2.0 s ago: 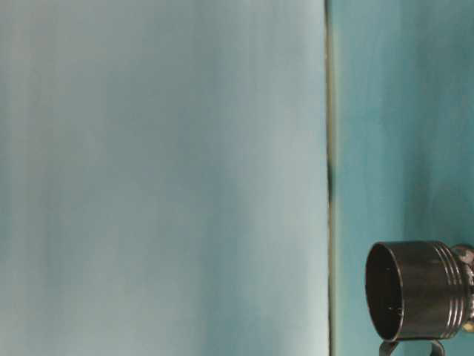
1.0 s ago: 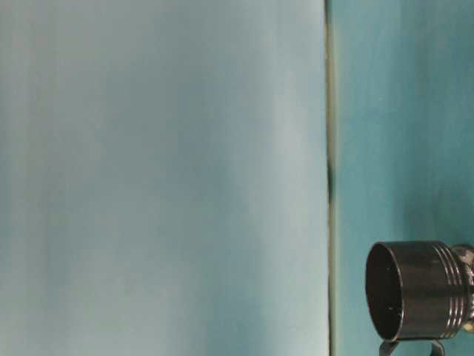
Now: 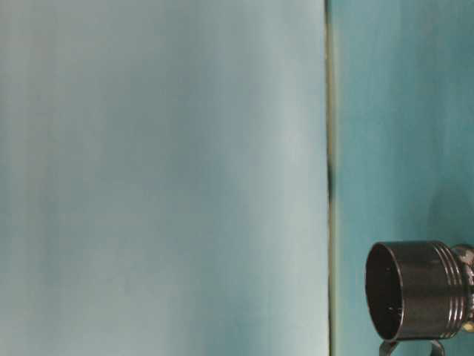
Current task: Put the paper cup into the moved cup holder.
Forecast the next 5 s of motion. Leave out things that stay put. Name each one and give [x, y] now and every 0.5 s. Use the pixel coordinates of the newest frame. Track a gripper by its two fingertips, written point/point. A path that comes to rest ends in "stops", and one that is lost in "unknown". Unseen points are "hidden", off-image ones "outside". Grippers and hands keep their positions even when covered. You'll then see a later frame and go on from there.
black metal cup holder with handle: [419, 293] [419, 293] [419, 293] [419, 292] [418, 290] [417, 289] [374, 208] [385, 165] [421, 155] [432, 158] [432, 158]
right gripper: outside outside [393, 332]/[427, 351] [396, 331]/[427, 346] [400, 332]/[426, 342] [409, 334]/[419, 339] [366, 259]/[376, 264] [377, 219]/[387, 224] [416, 210]/[427, 214] [432, 214]/[444, 217] [407, 228]/[429, 236]

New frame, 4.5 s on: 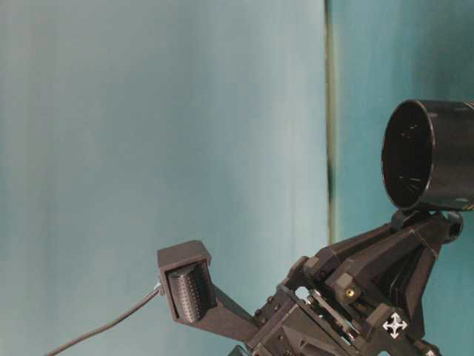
white paper cup: hidden hidden hidden hidden hidden hidden [387, 4] [337, 23] [295, 58] [323, 96] [352, 135]
right gripper: [433, 214]/[444, 217] [406, 228]/[428, 236] [380, 242]/[412, 254] [354, 256]/[396, 273] [358, 287]/[398, 307] [359, 306]/[397, 329] stops
left gripper: outside outside outside outside outside outside outside outside [272, 41]/[270, 31] [302, 80]/[300, 71] [333, 119]/[330, 111]

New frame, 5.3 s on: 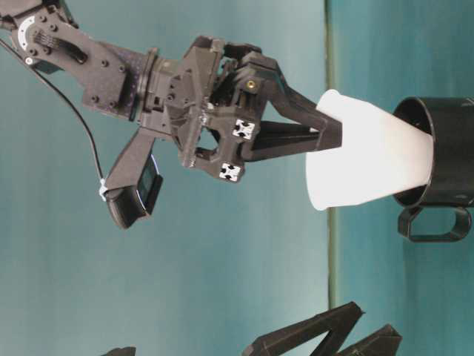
white paper cup: [367, 152] [386, 152] [390, 149] [397, 151] stops
left gripper: [350, 136]/[347, 128] [375, 138]/[372, 130] [378, 135]/[374, 127] [378, 147]/[369, 122] [377, 154]/[367, 121] [349, 135]/[343, 105] [288, 119]/[292, 94] [256, 121]/[265, 101] stops

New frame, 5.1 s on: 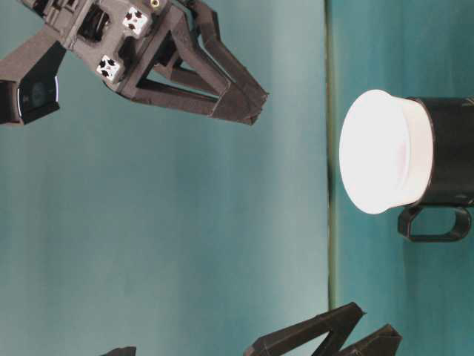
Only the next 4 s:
right gripper: [360, 308]/[396, 330] [360, 308]/[396, 330] [359, 308]/[396, 330] [361, 309]/[397, 332] [363, 312]/[400, 336] [368, 316]/[405, 341] [372, 320]/[410, 346] stops
left gripper: [257, 117]/[266, 99] [257, 117]/[266, 99] [266, 110]/[272, 94] [266, 110]/[273, 93] [266, 110]/[273, 93] [266, 110]/[273, 93] [266, 109]/[273, 93] [269, 105]/[275, 89] [271, 102]/[277, 85]

